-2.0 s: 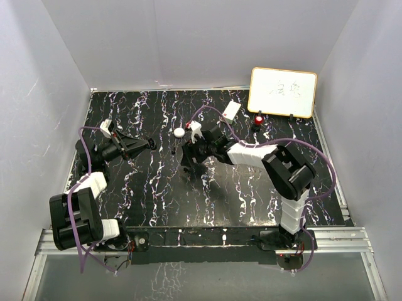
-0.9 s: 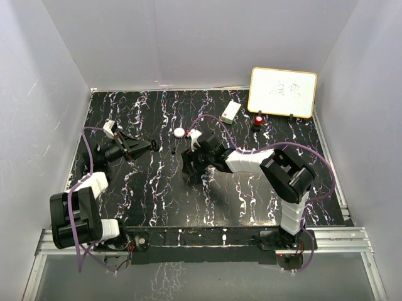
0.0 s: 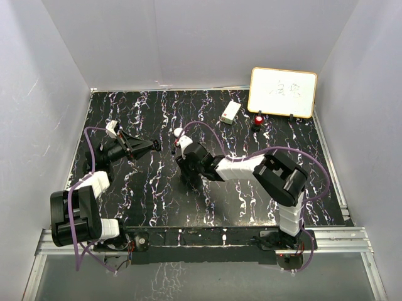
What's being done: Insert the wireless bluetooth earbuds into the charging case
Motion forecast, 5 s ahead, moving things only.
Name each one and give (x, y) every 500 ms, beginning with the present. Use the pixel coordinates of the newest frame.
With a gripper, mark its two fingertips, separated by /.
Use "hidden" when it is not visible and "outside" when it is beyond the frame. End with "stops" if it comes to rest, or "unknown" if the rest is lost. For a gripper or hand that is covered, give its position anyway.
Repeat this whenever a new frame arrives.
robot's right gripper: (182, 172)/(189, 168) (184, 169)/(188, 166) (188, 166)/(192, 163) (187, 166)/(194, 162) (188, 166)/(192, 163) (188, 166)/(193, 163) (191, 165)/(196, 162) (192, 165)/(197, 162) (193, 165)/(197, 162) (194, 165)/(197, 163) (192, 146)/(195, 144)

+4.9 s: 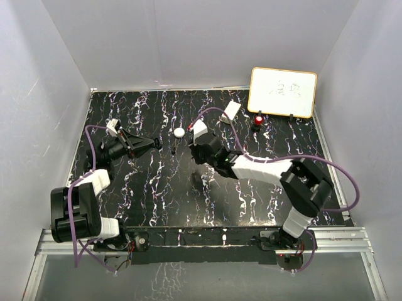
black charging case: (158, 144) (168, 146) stops
robot's left gripper: (154, 143)/(154, 141) (164, 145)/(164, 143) stops
robot's right gripper: (193, 153)/(196, 151) (194, 142)/(197, 140) (191, 137)/(194, 134) (197, 142)/(200, 140) (204, 157)/(207, 155) (205, 160)/(207, 158) (204, 159)/(207, 157) (205, 161)/(208, 159) (200, 161)/(211, 154) (205, 158)/(216, 153) (206, 161)/(216, 156)

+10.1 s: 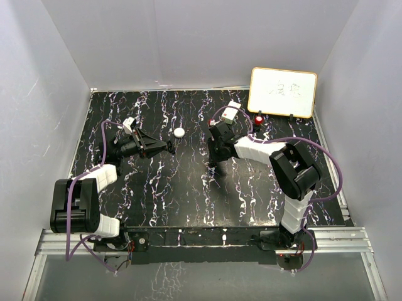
black charging case: (170, 146) (170, 146) (170, 146) (178, 148) (184, 148) (189, 148) (193, 145) (195, 144) stops
black earbud: (212, 164) (212, 164) (211, 150) (208, 139) (205, 135) (202, 134) (199, 136) (198, 138) stops
robot's left gripper: (167, 146)/(166, 143) (167, 146)/(166, 143) (167, 146)/(167, 143) (175, 147)/(175, 145) (183, 148)/(183, 145) (187, 147)/(187, 144) (191, 144)/(191, 141) stops
robot's right gripper: (210, 162)/(214, 161) (211, 161)/(214, 161) (210, 144)/(213, 143) (209, 133)/(212, 132) (206, 131)/(208, 130) (203, 130)/(205, 128) (200, 132)/(202, 129) (199, 135)/(201, 132) (198, 136)/(200, 134) stops

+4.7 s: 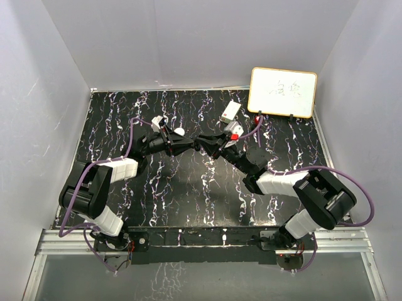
robot's right gripper: (197, 137)/(199, 135) (196, 138)/(199, 136) (197, 139)/(199, 136) (197, 139)/(199, 136) (197, 139)/(199, 136) (197, 139)/(199, 136) (198, 139)/(200, 137) (198, 139)/(200, 137) (196, 142)/(202, 135) (199, 137)/(207, 129) (206, 133)/(216, 126)

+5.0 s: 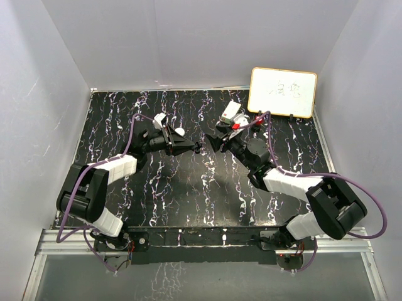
black charging case: (197, 147) (197, 146) (197, 145) (198, 146) (198, 146) (198, 145) (198, 144) (198, 144) (198, 144) (186, 143) (165, 143)
black earbud: (198, 146) (198, 145) (198, 144) (198, 145) (199, 144) (199, 144) (199, 143) (199, 142) (199, 142) (187, 142) (166, 142)
robot's left gripper: (194, 146)/(195, 144) (194, 145)/(195, 143) (194, 145)/(195, 142) (195, 145)/(195, 142) (195, 145)/(196, 142) (195, 145)/(196, 142) (195, 143)/(196, 141) (196, 142)/(196, 140) (196, 143)/(196, 140) (189, 144)/(190, 141) (162, 142)/(163, 140)
robot's right gripper: (206, 133)/(216, 126) (203, 137)/(212, 131) (202, 138)/(211, 131) (202, 138)/(211, 131) (202, 137)/(211, 130) (203, 137)/(212, 130) (202, 138)/(211, 131) (202, 139)/(211, 132) (202, 139)/(210, 132) (205, 137)/(215, 131) (187, 145)/(196, 139)

